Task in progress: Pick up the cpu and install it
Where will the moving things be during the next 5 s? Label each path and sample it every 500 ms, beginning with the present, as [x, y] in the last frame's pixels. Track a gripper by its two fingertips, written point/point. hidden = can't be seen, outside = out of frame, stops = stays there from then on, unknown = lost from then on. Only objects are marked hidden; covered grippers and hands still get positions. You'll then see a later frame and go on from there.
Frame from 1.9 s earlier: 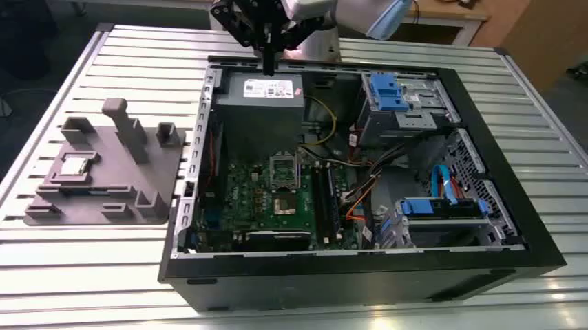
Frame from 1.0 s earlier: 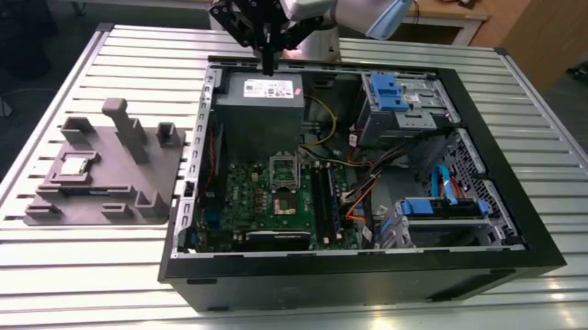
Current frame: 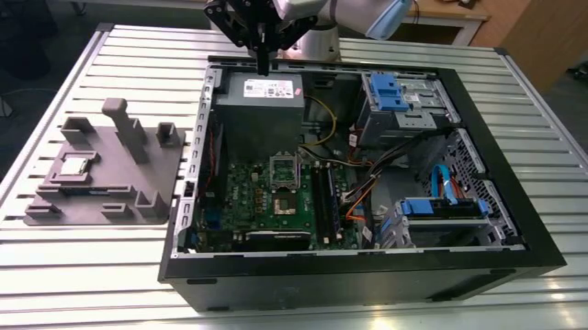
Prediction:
gripper: [265, 75]/[265, 75] [263, 76]/[263, 76] [263, 76]/[263, 76] [262, 76]/[261, 76] [260, 76]/[259, 76] [258, 76]/[258, 76] [257, 76]/[257, 76] stops

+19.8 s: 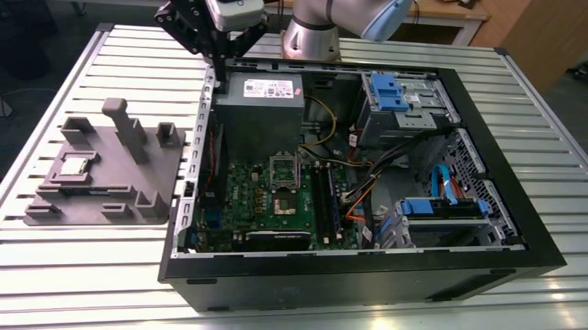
gripper: [224, 83]/[224, 83] [223, 83]/[223, 83] [222, 84]/[222, 84] [221, 84]/[221, 84] [220, 84]/[220, 84] [219, 84]/[218, 84] [217, 84]/[217, 84] [216, 84]/[216, 84] stops

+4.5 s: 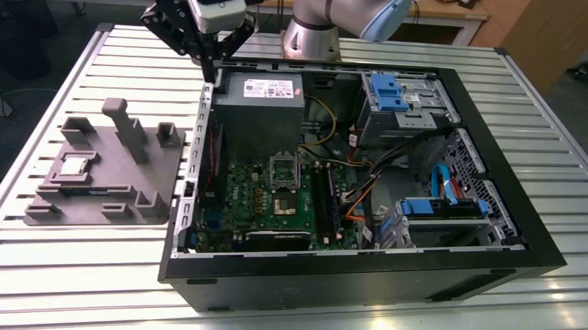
gripper: [213, 85]/[213, 85] [212, 85]/[211, 85] [211, 85]/[211, 85] [209, 86]/[209, 86] [208, 86]/[207, 86] [205, 86]/[205, 86] [202, 86]/[202, 86] [199, 87]/[199, 87] [195, 87]/[195, 87] [192, 87]/[192, 87] [190, 88]/[190, 88]

